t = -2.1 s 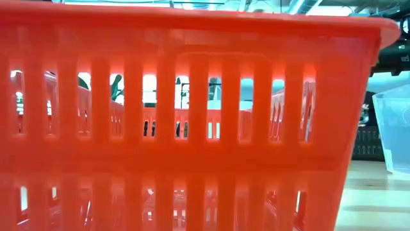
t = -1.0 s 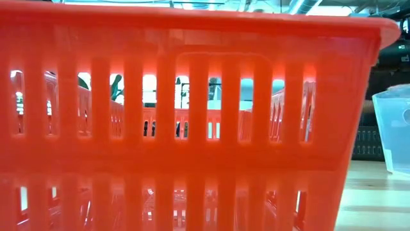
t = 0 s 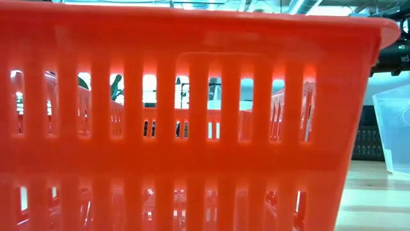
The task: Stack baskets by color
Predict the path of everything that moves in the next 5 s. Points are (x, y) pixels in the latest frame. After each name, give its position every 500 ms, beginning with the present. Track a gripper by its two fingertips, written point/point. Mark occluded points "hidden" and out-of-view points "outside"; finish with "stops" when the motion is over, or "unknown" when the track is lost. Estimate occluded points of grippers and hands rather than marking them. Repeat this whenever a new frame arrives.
small red basket: (54, 132) (54, 132) (54, 132) (54, 132) (54, 132) (54, 132) (54, 132) (54, 132) (94, 114) (151, 92) (188, 81)
left gripper: outside outside outside outside (42, 45)/(74, 45) (29, 64)/(64, 64) (26, 116)/(64, 109) (35, 125)/(54, 122) (80, 104)/(88, 104) (138, 83)/(145, 83) (175, 73)/(182, 72)

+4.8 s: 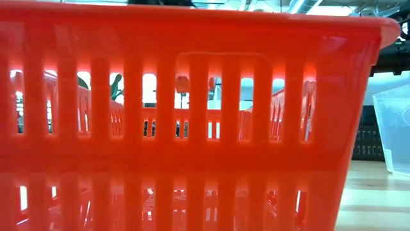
small red basket: (183, 79) (197, 84) (212, 88) (217, 91) hidden hidden hidden hidden hidden hidden hidden
left gripper: (170, 71)/(177, 71) (183, 76)/(190, 75) (196, 82)/(202, 79) (200, 86)/(206, 83) (203, 98)/(223, 80) (205, 103)/(231, 78) (197, 95)/(224, 93) (175, 57)/(206, 58) outside outside outside

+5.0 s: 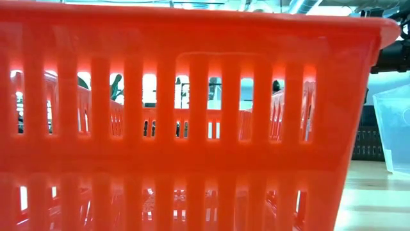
black slotted basket: (154, 128) (154, 128) (154, 128) (154, 128) (154, 128) (154, 128) (154, 128) (154, 128) (154, 128) (154, 128) (150, 118)
left gripper: outside outside (79, 40)/(111, 40) (58, 42)/(90, 42) outside outside outside outside outside (115, 112)/(131, 103) (123, 104)/(134, 98)

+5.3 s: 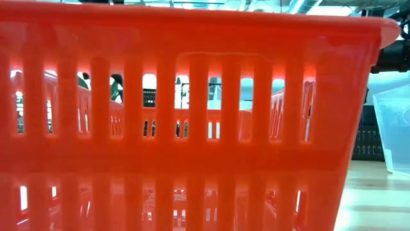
black slotted basket: (147, 110) (147, 114) (150, 124) (152, 128) stops
left gripper: (129, 98)/(136, 94) (129, 99)/(136, 96) (131, 104)/(163, 78) (133, 103)/(163, 77) (142, 73)/(173, 59) (135, 53)/(167, 48) (110, 50)/(142, 47) (102, 48)/(135, 45) (102, 48)/(135, 45) (123, 71)/(150, 66) (143, 93)/(165, 88)
right gripper: outside outside outside outside outside outside (296, 66)/(323, 66) (275, 58)/(304, 58) (291, 67)/(320, 67) stops

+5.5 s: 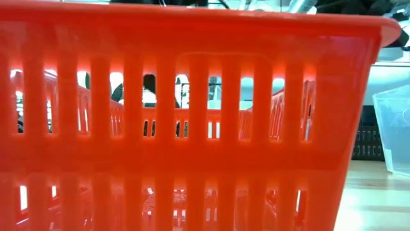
pale plastic basket: (236, 127) (225, 119) (226, 110) (243, 99) (249, 116) stops
left gripper: (163, 116)/(181, 109) (183, 107)/(198, 101) (187, 94)/(205, 88) (167, 74)/(195, 67) (138, 55)/(170, 51) (115, 51)/(147, 48) (115, 51)/(147, 48) (115, 51)/(147, 48) (115, 51)/(147, 48) (115, 51)/(147, 48) (123, 52)/(155, 49)
right gripper: (295, 71)/(324, 71) (291, 71)/(320, 71) (283, 71)/(312, 72) (269, 71)/(298, 74) (259, 96)/(285, 103) (227, 109)/(253, 119) (238, 105)/(264, 113) (249, 101)/(274, 108) (259, 96)/(285, 103) (250, 93)/(276, 103) (244, 84)/(271, 94)

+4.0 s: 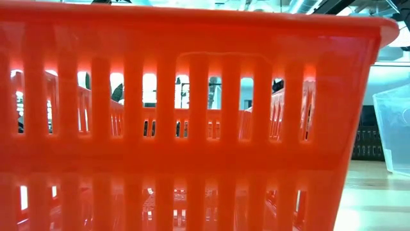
left gripper: (115, 51)/(147, 48) (115, 51)/(147, 48) (123, 52)/(155, 49) (162, 61)/(192, 59) (201, 88)/(218, 89) (222, 94)/(231, 87) (224, 99)/(234, 90) (223, 101)/(234, 91) (222, 104)/(235, 86) (219, 91)/(233, 73) (202, 63)/(227, 53)
right gripper: (259, 96)/(285, 103) (250, 93)/(276, 103) (244, 84)/(271, 94) (259, 58)/(288, 61) (296, 61)/(325, 61) (301, 61)/(330, 61) (301, 61)/(330, 61) (301, 61)/(330, 61) (300, 61)/(329, 61) (293, 63)/(322, 64) (271, 75)/(299, 80)

